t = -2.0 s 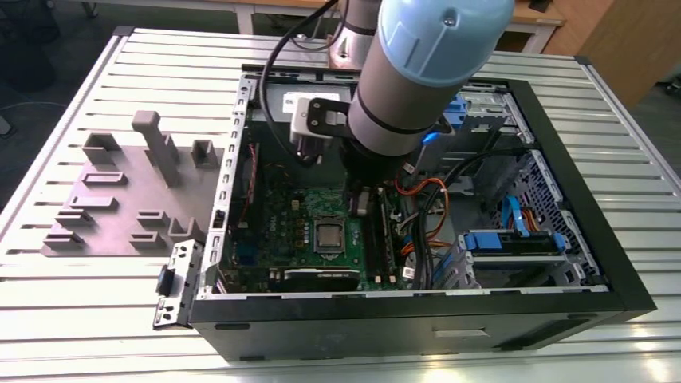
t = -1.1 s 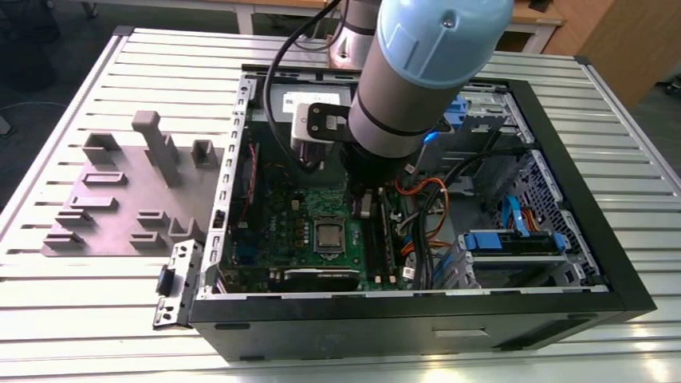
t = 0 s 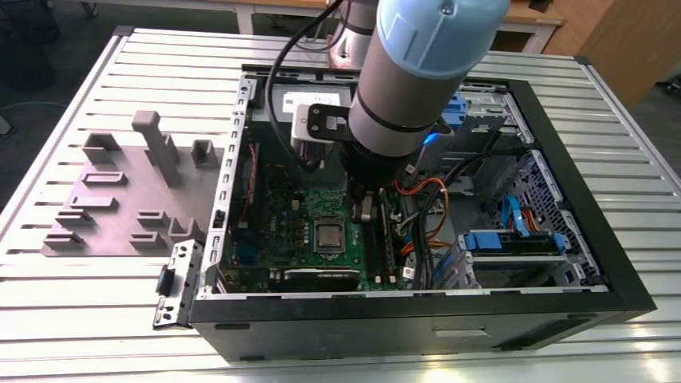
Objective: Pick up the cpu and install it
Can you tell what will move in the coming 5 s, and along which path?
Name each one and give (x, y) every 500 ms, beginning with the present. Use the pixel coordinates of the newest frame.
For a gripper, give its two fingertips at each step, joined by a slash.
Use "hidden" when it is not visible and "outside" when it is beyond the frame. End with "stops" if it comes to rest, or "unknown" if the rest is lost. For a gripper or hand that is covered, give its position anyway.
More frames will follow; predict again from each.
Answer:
gripper: (354, 207)/(354, 207) (354, 209)/(354, 209) (355, 209)/(355, 210) (355, 210)/(355, 211) (355, 211)/(355, 211) (356, 213)/(356, 214) (356, 216)/(356, 216) (356, 218)/(356, 219) (356, 220)/(356, 221) stops

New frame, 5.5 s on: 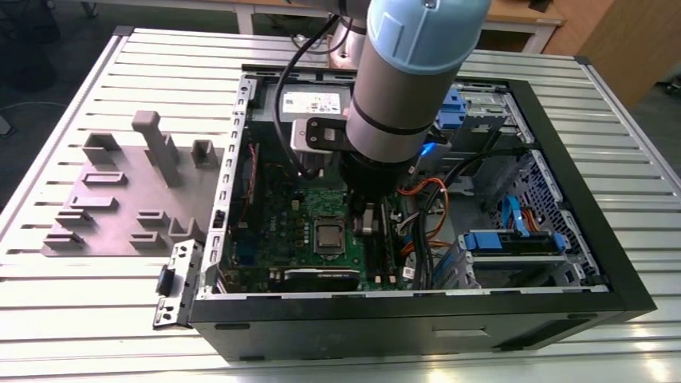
gripper: (356, 227)/(356, 227) (358, 228)/(358, 229) (358, 230)/(358, 230) (357, 231)/(357, 232) (357, 233)/(357, 233) (358, 234)/(358, 235) (358, 236)/(358, 237) (358, 238)/(358, 238) stops

